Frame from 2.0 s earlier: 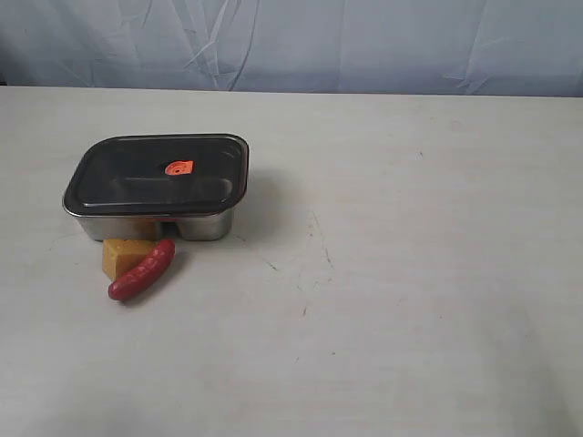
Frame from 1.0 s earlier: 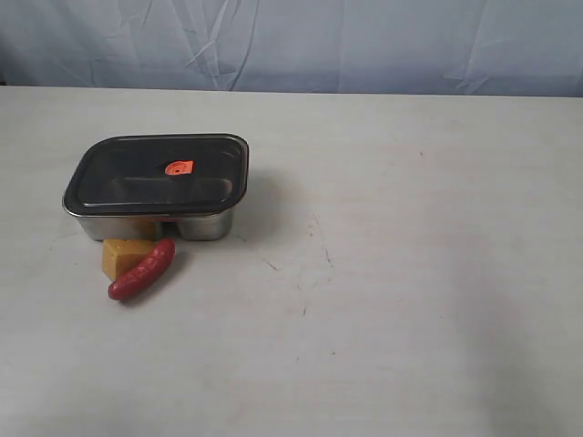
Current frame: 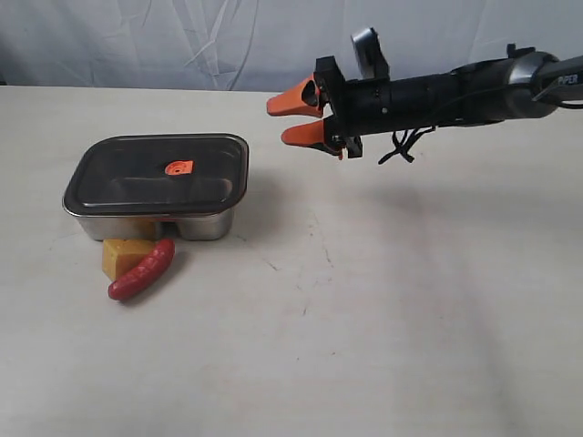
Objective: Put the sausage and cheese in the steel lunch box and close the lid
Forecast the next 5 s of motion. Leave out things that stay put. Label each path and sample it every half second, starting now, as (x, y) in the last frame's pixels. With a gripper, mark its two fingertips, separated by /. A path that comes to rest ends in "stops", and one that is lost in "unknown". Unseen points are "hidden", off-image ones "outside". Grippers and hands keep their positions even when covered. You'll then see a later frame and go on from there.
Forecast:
translucent lid with orange valve: (159, 175) (159, 175) (159, 175) (159, 175) (151, 170) (148, 165) (145, 147) (194, 102) (310, 82) (331, 132) (323, 151)
robot's right gripper: (267, 105)/(284, 134) (250, 135)/(268, 163) (228, 146)/(247, 174) (216, 148)/(236, 176) (222, 161)/(227, 168) (218, 158)/(223, 166) (215, 138)/(220, 145) (258, 50)/(261, 58) (369, 43)/(375, 37) (342, 87)/(346, 76) (326, 152)/(330, 140)

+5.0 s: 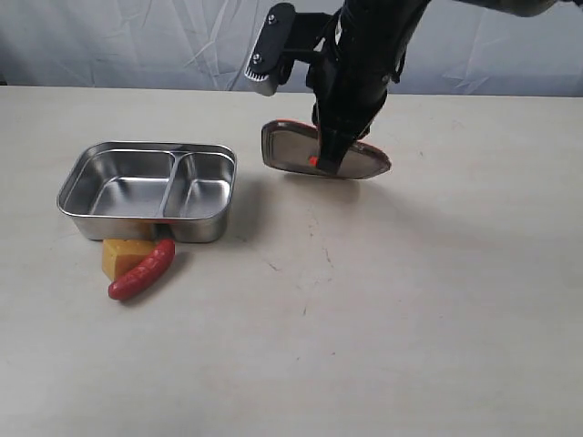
translucent lid with orange valve: (323, 151) (305, 198) (333, 263) stops
red sausage: (143, 270) (143, 270) (143, 270) (143, 270) (143, 270) (143, 270) (143, 270) (143, 270) (144, 274) (150, 290) (154, 291)
robot's left gripper: outside outside outside outside (24, 188)/(26, 188) (99, 225)/(132, 236) (150, 244)/(182, 264) (153, 228)/(184, 249) (155, 253)/(185, 273) (157, 285)/(176, 299) (158, 300)/(176, 311)
robot's right gripper: (326, 152)/(330, 140) (295, 226)/(300, 212) (297, 257)/(297, 257) (329, 170)/(329, 170) (360, 146)/(360, 146) (360, 140)/(360, 140) (361, 140)/(361, 140) (363, 144)/(363, 144) (365, 147)/(365, 147) stops

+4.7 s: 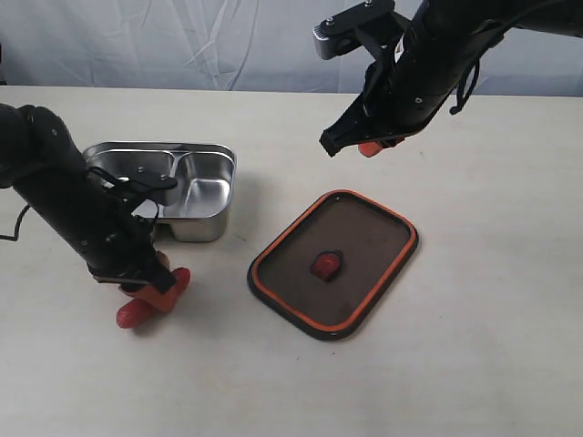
red sausage: (154, 299) (154, 286) (150, 267) (130, 225) (110, 183) (120, 176) (150, 192) stops
robot's left gripper: (156, 298)/(175, 311) (159, 307)/(177, 318) (159, 255)/(177, 268) (93, 146)/(117, 160) (96, 149)/(118, 162) (95, 153)/(129, 173) (79, 166)/(115, 187) (79, 241)/(99, 273) (60, 253)/(80, 301) (77, 245)/(105, 287) (102, 250)/(128, 290)
robot's right gripper: (365, 147)/(365, 147) (366, 148)/(366, 148) (372, 146)/(372, 146) (372, 146)/(372, 146) (372, 146)/(372, 146) (372, 146)/(372, 146) (380, 148)/(380, 148) (383, 146)/(383, 146) (378, 139)/(378, 139) stops

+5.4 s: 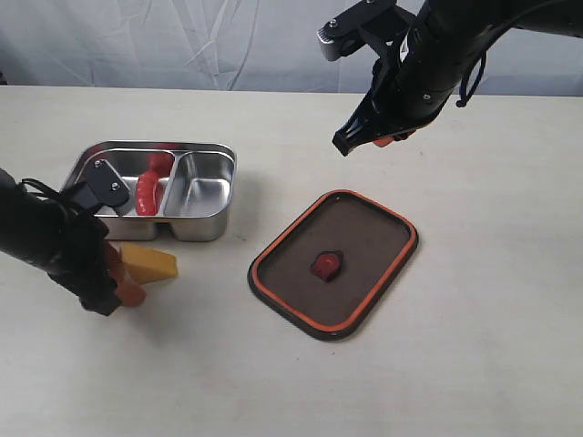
yellow cheese wedge: (147, 264) (156, 269) (163, 271) (164, 269) (167, 261) (183, 261) (170, 186) (175, 161) (190, 184) (195, 203) (195, 203)
robot's left gripper: (121, 265)/(144, 300) (132, 280)/(151, 315) (136, 263)/(163, 290) (137, 248)/(165, 276) (146, 264)/(164, 281) (173, 278)/(187, 296) (146, 181)/(167, 198) (165, 164)/(185, 178) (174, 166)/(198, 181) (162, 176)/(162, 177) (123, 216)/(123, 217)
robot's right gripper: (378, 138)/(378, 138) (378, 138)/(378, 138) (378, 138)/(378, 138) (377, 138)/(377, 138) (380, 142)/(380, 142) (383, 146)/(383, 146) (383, 147)/(383, 147) (385, 149)/(385, 149) (388, 153)/(388, 153) (444, 151)/(444, 151) (398, 208)/(433, 206)

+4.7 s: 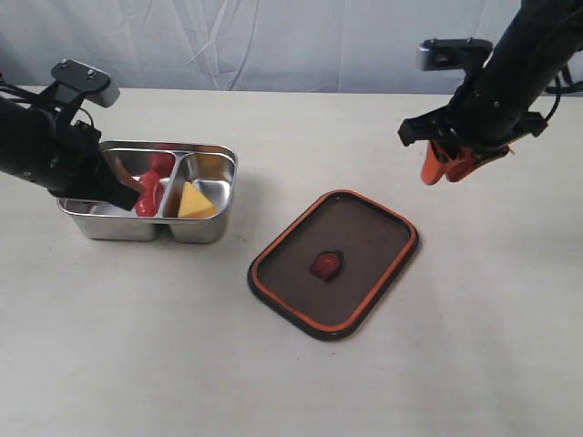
translucent lid with orange valve: (333, 263) (333, 263) (333, 263) (333, 263) (333, 262) (333, 261) (330, 252) (320, 213) (310, 175) (290, 170) (273, 163)
robot's left gripper: (142, 193)/(143, 193) (119, 222)/(120, 222) (117, 222)/(118, 222) (117, 220)/(117, 221) (117, 220)/(117, 221) (117, 220)/(117, 221) (152, 198)/(153, 198) (170, 166)/(198, 153) (198, 171)/(220, 153) (209, 163)/(228, 143) (213, 171)/(220, 165)
robot's right gripper: (422, 178)/(446, 176) (394, 216)/(429, 213) (395, 220)/(428, 215) (382, 224)/(416, 215) (383, 224)/(417, 215) (397, 235)/(410, 231) (399, 232)/(409, 229) (413, 151)/(424, 148) (391, 146)/(401, 144) (370, 143)/(380, 141) (356, 136)/(366, 134)

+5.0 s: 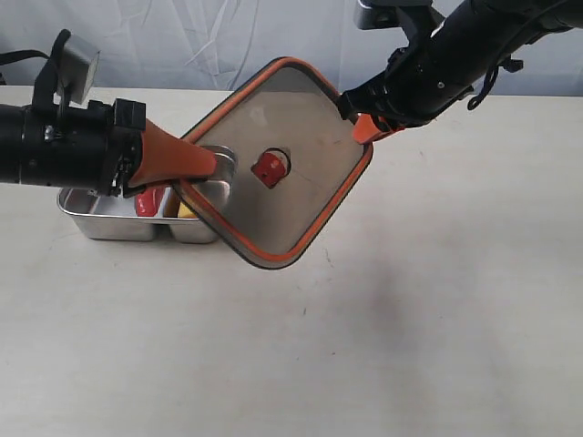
translucent lid with orange valve: (273, 163) (269, 158) (239, 112) (203, 107) (168, 102) (133, 97) (144, 126) (150, 149) (148, 161) (146, 173) (146, 178)
robot's left gripper: (213, 171)/(220, 165) (205, 166)/(212, 163) (180, 117)/(189, 118) (116, 84)/(124, 94) (88, 81)/(92, 95) (82, 77)/(86, 92) (94, 118)/(96, 133) (83, 150)/(85, 165) (77, 195)/(78, 211) (75, 196)/(77, 212) (73, 191)/(76, 207)
robot's right gripper: (356, 136)/(366, 134) (355, 133)/(367, 130) (351, 126)/(385, 120) (366, 115)/(403, 113) (365, 107)/(403, 109) (373, 89)/(410, 95) (415, 97)/(450, 107) (398, 87)/(431, 100) (389, 82)/(421, 95) (278, 120)/(305, 146) (245, 144)/(260, 181)

